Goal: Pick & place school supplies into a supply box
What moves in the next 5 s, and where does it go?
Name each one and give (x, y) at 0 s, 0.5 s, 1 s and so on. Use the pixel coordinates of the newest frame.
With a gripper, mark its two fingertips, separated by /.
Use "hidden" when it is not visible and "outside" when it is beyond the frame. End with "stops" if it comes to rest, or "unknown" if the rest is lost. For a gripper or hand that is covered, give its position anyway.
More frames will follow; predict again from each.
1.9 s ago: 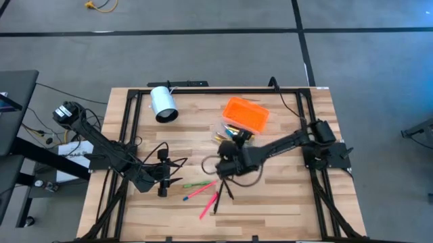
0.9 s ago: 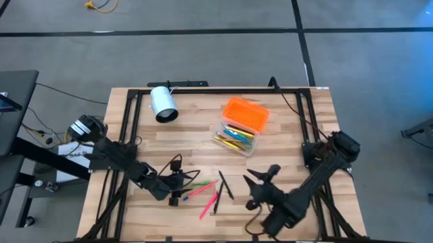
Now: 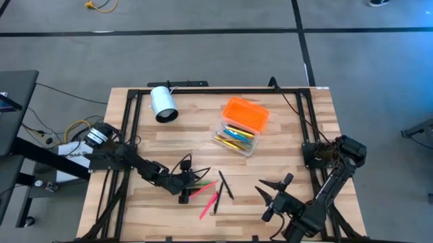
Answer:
green pen: (197, 184) (198, 183) hidden hidden hidden (204, 173) hidden (229, 132) (231, 129) stops
robot's left gripper: (201, 179)/(201, 188) (203, 174)/(203, 183) (202, 173)/(203, 180) (200, 176)/(200, 177) (206, 172)/(206, 173) (218, 161)/(218, 162) (230, 141)/(230, 143) (238, 136)/(237, 138) (240, 134)/(240, 136) (241, 131)/(241, 141) (242, 153)/(239, 163)

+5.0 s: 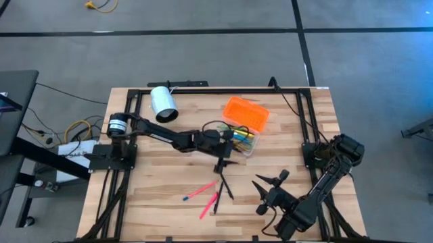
black pen: (226, 185) (226, 185) (226, 185) (226, 185) (226, 185) (226, 185) (226, 185) (225, 184) (227, 180) (229, 174) (229, 167)
robot's left gripper: (242, 153)/(239, 163) (227, 182)/(223, 192) (210, 199)/(207, 209) (195, 196)/(196, 206) (183, 191)/(186, 200) stops
robot's right gripper: (253, 181)/(256, 175) (250, 187)/(253, 181) (235, 194)/(237, 188) (227, 185)/(229, 180) (225, 188)/(227, 183) (225, 189)/(227, 184) (226, 187)/(229, 183) (228, 185)/(229, 184) (232, 179)/(232, 178) (231, 174)/(231, 174) (230, 168)/(230, 168)

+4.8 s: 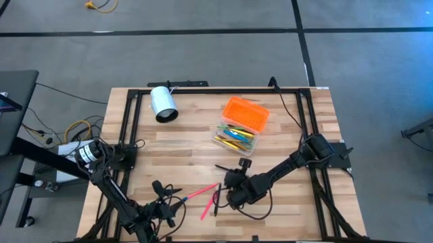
black pen: (229, 171) (229, 161) (232, 137) (236, 130) stops
robot's left gripper: (182, 190)/(186, 199) (182, 189)/(185, 198) (182, 188)/(185, 198) (181, 188)/(185, 198) (181, 188)/(185, 197) (188, 185)/(191, 194) (198, 188)/(200, 198) (201, 186)/(202, 196) (202, 186)/(203, 195) (200, 190)/(201, 194) (201, 189)/(201, 190)
robot's right gripper: (231, 171)/(231, 171) (231, 162)/(231, 162) (235, 138)/(235, 138) (236, 134)/(237, 133) (235, 134)/(238, 130) (230, 148)/(233, 142) (235, 173)/(237, 168) (248, 200)/(250, 194) (255, 212)/(257, 206) stops

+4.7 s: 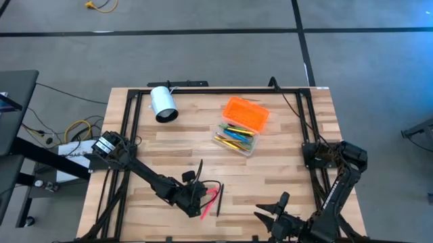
pink pencil with blue eraser: (200, 194) (202, 182) (208, 171) (217, 161) (222, 153) (230, 144) (233, 137) stops
robot's left gripper: (200, 191)/(200, 192) (202, 184)/(202, 185) (207, 167)/(207, 167) (219, 159)/(219, 159) (222, 153)/(222, 153) (232, 145)/(232, 145) (236, 133)/(236, 134) (235, 130)/(235, 132) (234, 126)/(235, 134) (229, 143)/(230, 151) (218, 173)/(217, 182)

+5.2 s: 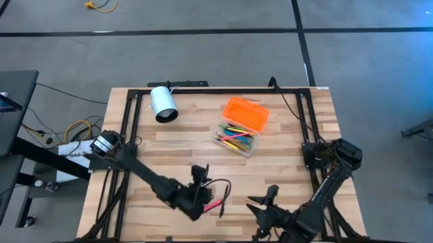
black pen: (224, 201) (224, 201) (224, 201) (225, 201) (225, 201) (227, 197) (230, 194) (239, 194) (246, 194) stops
robot's left gripper: (212, 179)/(212, 188) (201, 188)/(201, 197) (196, 189)/(198, 198) (196, 189)/(198, 197) (196, 188)/(197, 197) stops
robot's right gripper: (247, 204)/(248, 197) (230, 207)/(228, 201) (227, 199)/(224, 194) (226, 202)/(223, 197) (224, 203)/(221, 198) (229, 195)/(229, 194) (236, 195)/(236, 195) (249, 198)/(249, 197) (251, 201)/(252, 199) (248, 202)/(251, 198) (246, 199)/(250, 194)

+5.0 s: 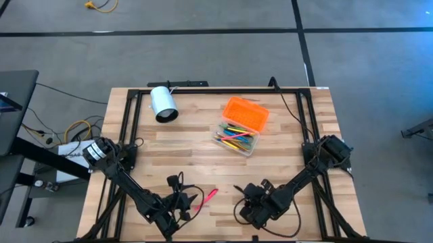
black pen: (246, 194) (246, 194) (246, 193) (244, 191) (243, 182) (244, 180) (244, 172) (236, 152) (235, 135) (236, 128) (235, 128)
robot's right gripper: (246, 199)/(250, 194) (245, 194)/(248, 190) (245, 192)/(247, 189) (244, 191)/(245, 190) (243, 183)/(243, 182) (243, 180)/(244, 180) (244, 171)/(244, 171) (241, 145)/(241, 145) (235, 130)/(235, 130) (235, 128)/(236, 127) (231, 133)/(235, 127)

